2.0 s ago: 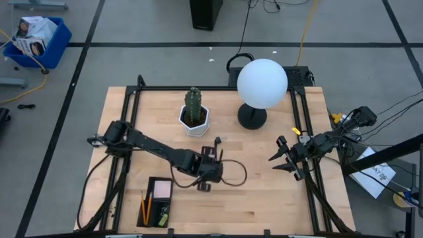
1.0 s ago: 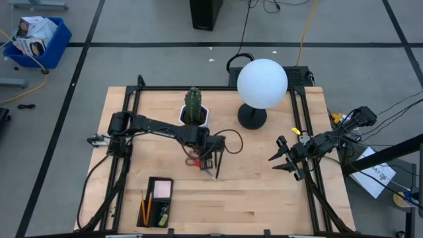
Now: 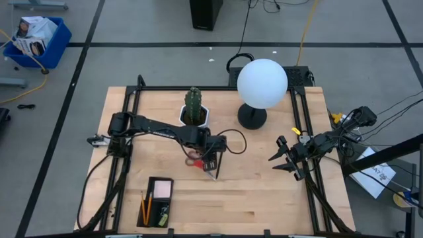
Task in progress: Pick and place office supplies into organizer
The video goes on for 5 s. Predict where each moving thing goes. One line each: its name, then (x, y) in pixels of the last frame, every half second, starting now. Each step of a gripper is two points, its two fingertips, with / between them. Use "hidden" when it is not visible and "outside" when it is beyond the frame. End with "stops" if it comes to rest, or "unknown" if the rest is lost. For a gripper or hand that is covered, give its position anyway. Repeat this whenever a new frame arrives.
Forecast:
robot's left gripper: (212, 150)/(213, 156) (215, 143)/(216, 149) (215, 148)/(217, 154) (216, 150)/(217, 157) (215, 139)/(217, 149) (217, 134)/(219, 148) (216, 135)/(217, 148) (217, 135)/(218, 147) (218, 135)/(218, 145) stops

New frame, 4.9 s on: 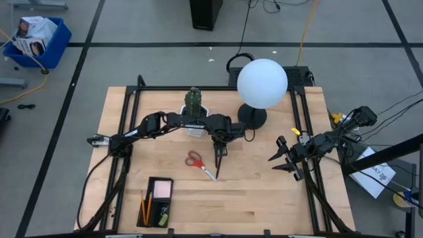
robot's left gripper: (218, 137)/(219, 143) (218, 139)/(219, 145) (220, 144)/(221, 150) (219, 159)/(219, 166) (208, 183)/(209, 190) (196, 205)/(197, 214) (182, 212)/(183, 220) (172, 221)/(173, 230) (165, 220)/(167, 228) (156, 209)/(158, 216) (156, 210)/(158, 218)

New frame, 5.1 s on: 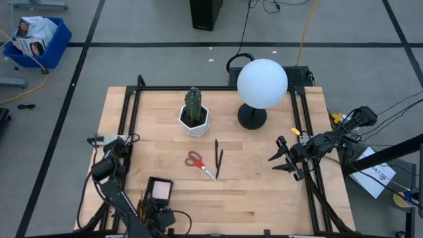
robot's left gripper: (155, 210)/(158, 219) (160, 212)/(163, 224) (185, 201)/(186, 213) (199, 184)/(198, 195) (201, 171)/(200, 182) (182, 158)/(181, 168) (187, 161)/(185, 171) (191, 162)/(189, 170) (191, 164)/(190, 170) stops

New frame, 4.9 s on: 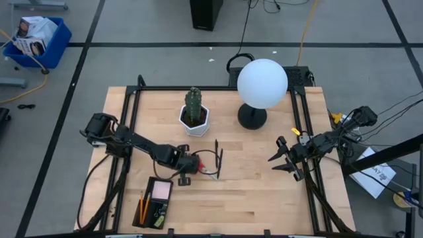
red-handled scissors: (200, 165) (194, 167) (182, 175) (153, 176) (133, 200) (114, 215) (116, 217) (120, 214) (116, 212) (121, 213) (130, 219)
robot's left gripper: (191, 167)/(191, 168) (188, 171)/(188, 171) (175, 177)/(175, 178) (144, 180)/(144, 181) (113, 202)/(114, 203) (106, 221)/(107, 222) (118, 226)/(119, 226) (115, 223)/(115, 224) (110, 219)/(111, 219) (116, 221)/(118, 222) (122, 218)/(129, 222)

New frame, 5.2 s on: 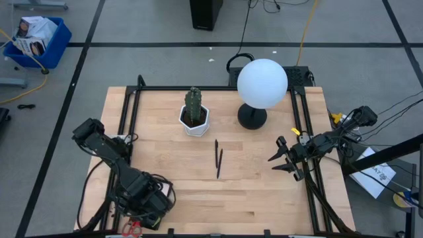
black pen with grip: (216, 153) (216, 153) (216, 153) (216, 153) hidden hidden hidden hidden hidden (207, 151) (207, 151)
robot's left gripper: (124, 216)/(131, 221) (135, 207)/(141, 213) (167, 178)/(172, 184) (202, 150)/(206, 155) (218, 146)/(222, 150) (221, 150)/(225, 154) (219, 148)/(224, 152) (218, 151)/(222, 155) (216, 156)/(219, 160) (223, 168)/(224, 169) (224, 176)/(224, 177)

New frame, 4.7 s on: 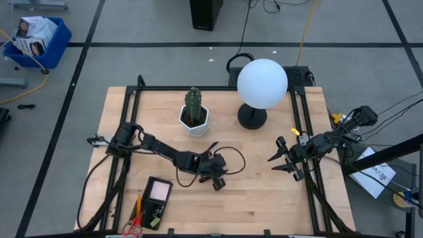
slim black pen: hidden hidden (214, 196) (177, 202) (159, 205) (154, 202) (153, 202) (148, 207) hidden hidden hidden
robot's left gripper: (224, 172)/(224, 173) (224, 180)/(224, 181) (215, 195)/(215, 197) (179, 201)/(179, 202) (154, 203)/(155, 204) (153, 201)/(153, 203) (157, 200)/(157, 202) (156, 192)/(156, 193) (152, 201)/(151, 203) (136, 209)/(135, 210) (133, 207)/(132, 208)

